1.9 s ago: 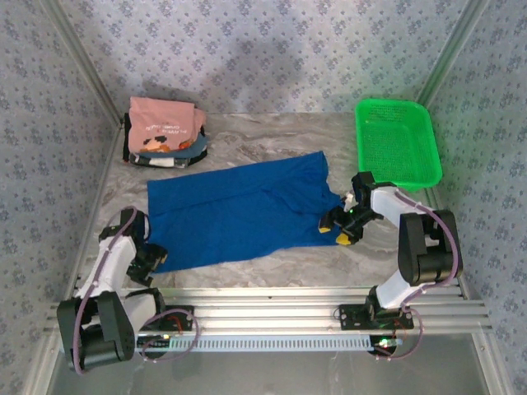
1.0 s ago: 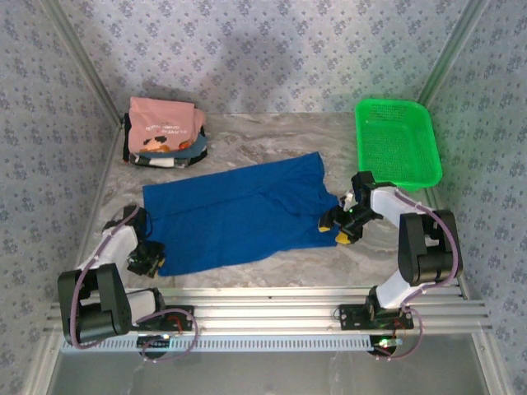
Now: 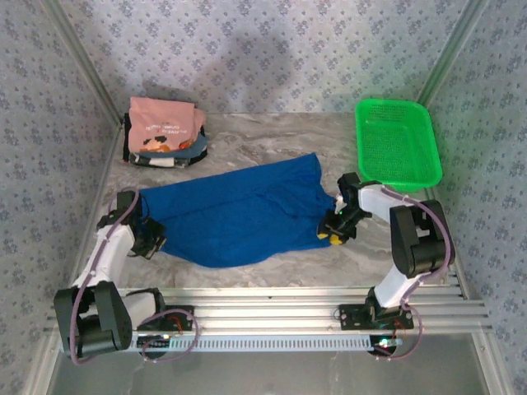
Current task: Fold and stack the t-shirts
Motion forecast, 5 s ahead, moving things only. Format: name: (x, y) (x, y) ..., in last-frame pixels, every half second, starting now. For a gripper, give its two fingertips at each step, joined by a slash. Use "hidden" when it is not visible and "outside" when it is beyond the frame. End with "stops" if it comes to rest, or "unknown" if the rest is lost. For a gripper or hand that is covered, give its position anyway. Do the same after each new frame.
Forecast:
blue t-shirt: (239, 214) (239, 210) (237, 204) (236, 201) stops
robot's left gripper: (161, 243)/(161, 243) (158, 230)/(158, 230) (156, 220)/(156, 220) (155, 213)/(155, 213) (156, 212)/(156, 212) (156, 212)/(156, 212) (158, 211)/(158, 211) (159, 213)/(159, 213) (163, 214)/(163, 214) (161, 215)/(161, 215) (160, 218)/(160, 218)
robot's right gripper: (320, 237)/(329, 241) (320, 223)/(321, 223) (307, 198)/(307, 198) (296, 184)/(296, 185) (283, 174)/(291, 179) (304, 178)/(314, 185) (294, 195)/(303, 200) (273, 208)/(286, 209) (270, 211)/(283, 209) (274, 212)/(284, 209) (280, 214)/(287, 211)

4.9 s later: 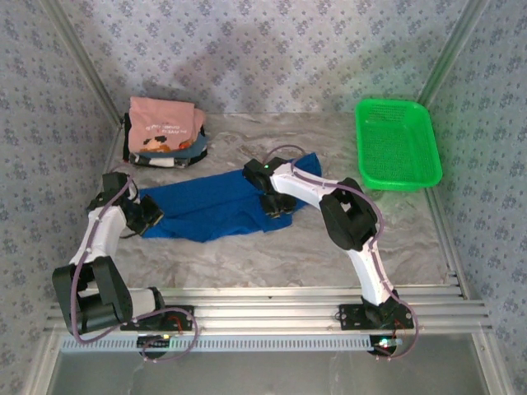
blue t-shirt: (236, 200) (236, 200) (236, 200) (236, 200) (237, 201) (239, 208) (242, 217) (244, 224) (242, 218) (239, 213) (237, 212)
robot's left gripper: (160, 217)/(160, 217) (159, 218)/(159, 218) (160, 218)/(160, 218) (159, 219)/(159, 219) (156, 221)/(156, 221) (155, 242)/(155, 242) (158, 271)/(158, 271) (158, 265)/(158, 265) (154, 262)/(154, 262) (150, 261)/(150, 261) (148, 260)/(148, 260)
robot's right gripper: (279, 214)/(287, 211) (278, 214)/(287, 211) (278, 213)/(286, 211) (284, 209)/(285, 208) (314, 197)/(314, 197) (345, 218)/(345, 218) (347, 262)/(348, 262) (344, 225)/(345, 225) (329, 193)/(329, 194) (321, 179)/(322, 179) (309, 173)/(309, 173)

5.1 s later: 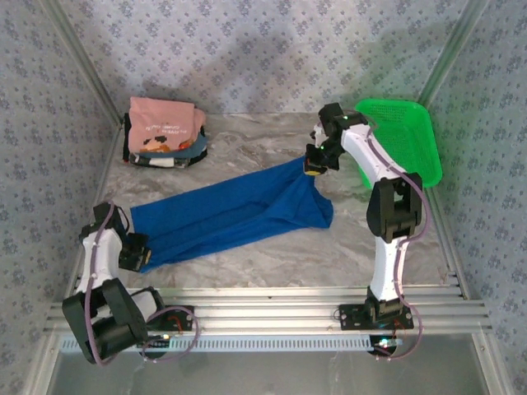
robot's left gripper: (146, 258)/(146, 258) (144, 250)/(144, 250) (145, 246)/(145, 246) (143, 239)/(143, 239) (125, 229)/(131, 212) (133, 239)/(140, 220) (143, 248)/(152, 231) (174, 233)/(181, 223) (169, 232)/(176, 222) stops
robot's right gripper: (307, 172)/(308, 172) (305, 164)/(305, 164) (303, 164)/(303, 164) (305, 165)/(306, 165) (308, 165)/(308, 165) (307, 160)/(312, 162) (305, 162)/(319, 168) (289, 190)/(299, 197) (282, 193)/(291, 199) (279, 194)/(283, 196) (273, 177)/(273, 177)

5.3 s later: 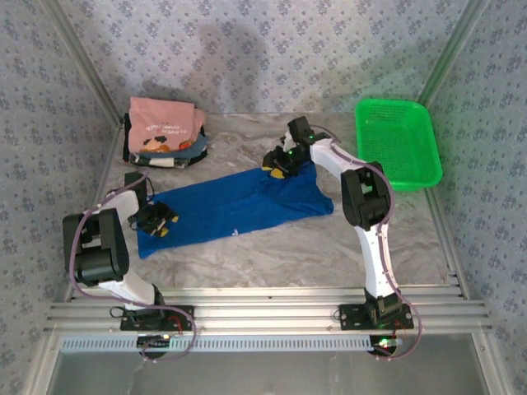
robot's left gripper: (167, 231)/(175, 221) (167, 231)/(175, 221) (167, 230)/(175, 221) (166, 231)/(174, 221) (166, 231)/(174, 222) (169, 230)/(178, 219) (202, 180)/(215, 171) (244, 174)/(257, 171) (255, 183)/(267, 183) (261, 183)/(270, 183) (263, 181)/(263, 181)
robot's right gripper: (264, 168)/(272, 174) (286, 165)/(287, 166) (282, 184)/(282, 184) (279, 177)/(280, 177) (267, 155)/(272, 159) (274, 151)/(281, 158) (285, 184)/(293, 189) (293, 212)/(301, 214) (297, 219)/(305, 221) stops

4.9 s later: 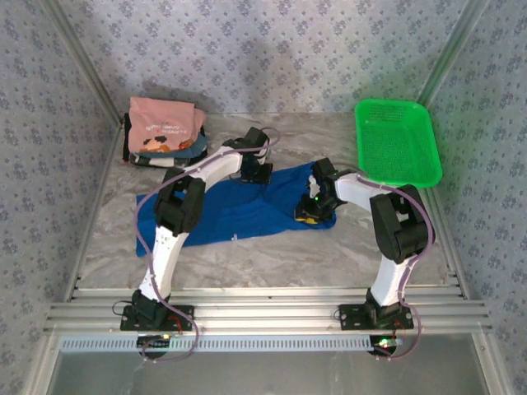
blue t-shirt: (236, 210) (236, 210) (237, 210) (237, 210) (236, 210) (234, 210) (233, 210) (234, 206) (227, 192) (229, 189) (233, 189)
robot's left gripper: (265, 182)/(265, 182) (254, 181)/(255, 181) (236, 167)/(249, 165) (188, 219)/(201, 212) (170, 233)/(181, 225) (165, 234)/(176, 225) (160, 207)/(173, 195) (159, 224)/(169, 215) (170, 228)/(179, 219) (174, 227)/(186, 215) (166, 197)/(179, 189)
robot's right gripper: (298, 219)/(305, 221) (299, 220)/(306, 222) (305, 200)/(315, 204) (320, 218)/(331, 221) (322, 211)/(323, 212) (327, 199)/(333, 201) (309, 186)/(319, 190) (296, 197)/(306, 202) (286, 149)/(295, 156) (280, 119)/(290, 131) (269, 146)/(283, 155)

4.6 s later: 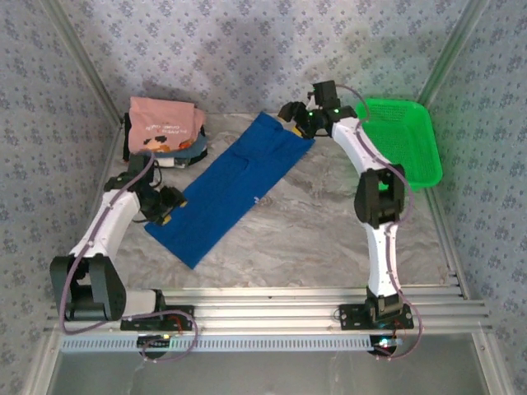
blue t-shirt: (230, 188) (234, 189) (237, 190) (241, 191) (261, 195) (268, 197) (268, 197) (268, 197) (268, 197) (270, 198) (272, 200)
robot's left gripper: (170, 217)/(182, 205) (168, 200)/(181, 193) (174, 218)/(183, 214) (194, 228)/(201, 225) (228, 247)/(236, 244) (226, 236)/(242, 228) (207, 255)/(223, 247) (208, 264)/(224, 257) (211, 264)/(223, 259) (221, 264)/(224, 263) (223, 263)/(223, 263)
robot's right gripper: (280, 117)/(292, 129) (263, 162)/(277, 169) (263, 173)/(275, 178) (273, 168)/(285, 174) (292, 162)/(305, 169) (300, 154)/(316, 161) (279, 250)/(295, 255) (271, 276)/(287, 280) (270, 281)/(285, 284) (278, 278)/(281, 279) (286, 280)/(287, 280)

